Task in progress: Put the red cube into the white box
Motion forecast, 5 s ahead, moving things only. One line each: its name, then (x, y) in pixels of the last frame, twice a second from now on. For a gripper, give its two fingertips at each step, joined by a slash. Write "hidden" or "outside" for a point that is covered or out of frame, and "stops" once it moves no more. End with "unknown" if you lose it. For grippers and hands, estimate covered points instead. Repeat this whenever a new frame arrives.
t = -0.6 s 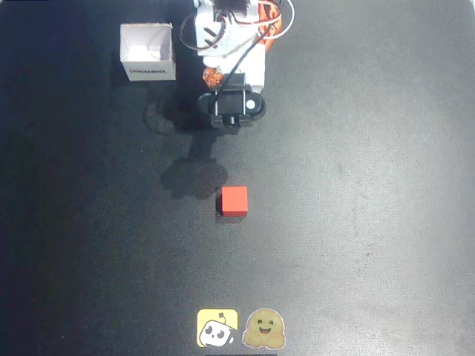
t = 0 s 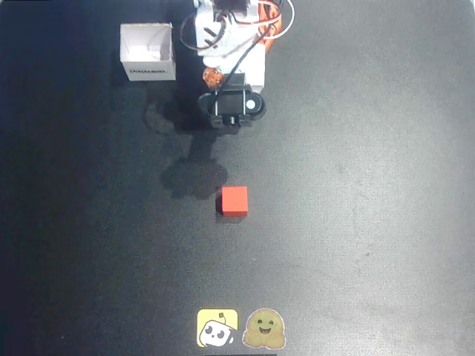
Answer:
red cube: (235, 201) (235, 201) (235, 201) (235, 201) (235, 201) hidden hidden (235, 201) (245, 200) (236, 192) (199, 134)
gripper: (240, 113)/(240, 113) (240, 113)/(240, 113) (246, 111)/(235, 112) (252, 117)/(239, 118) (245, 159)/(221, 160) (245, 181)/(212, 182) (258, 189)/(225, 190) (262, 202)/(229, 201) (259, 204)/(241, 203) (251, 198)/(236, 197) (217, 141)/(202, 135)

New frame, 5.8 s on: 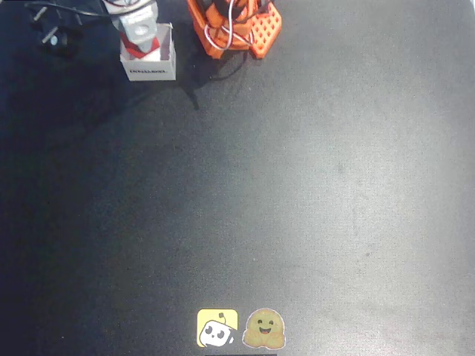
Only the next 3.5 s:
red cube: (140, 42) (140, 37) (147, 50) hidden (149, 55) stops
gripper: (155, 48)/(149, 36) (156, 39)/(150, 27) (147, 42)/(135, 24) (139, 69)/(139, 69) (233, 137)/(233, 137) (237, 115)/(237, 115) stops

